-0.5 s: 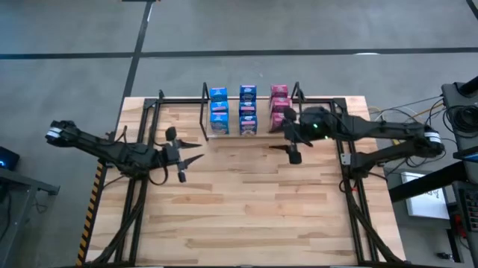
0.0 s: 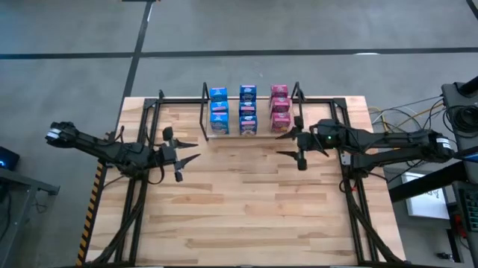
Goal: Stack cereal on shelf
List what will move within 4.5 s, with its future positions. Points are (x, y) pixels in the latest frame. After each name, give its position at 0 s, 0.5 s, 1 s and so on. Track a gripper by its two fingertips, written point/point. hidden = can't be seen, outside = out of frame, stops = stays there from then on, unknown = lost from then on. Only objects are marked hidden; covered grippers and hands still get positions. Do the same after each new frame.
robot's left gripper: (199, 145)/(201, 153) (192, 144)/(193, 151) (188, 143)/(190, 150) (187, 146)/(188, 153) (183, 145)/(184, 152) (181, 138)/(184, 144) stops
robot's right gripper: (276, 151)/(275, 140) (288, 153)/(288, 141) (295, 154)/(295, 143) (300, 155)/(300, 144) (305, 159)/(305, 147) (300, 160)/(300, 149) stops

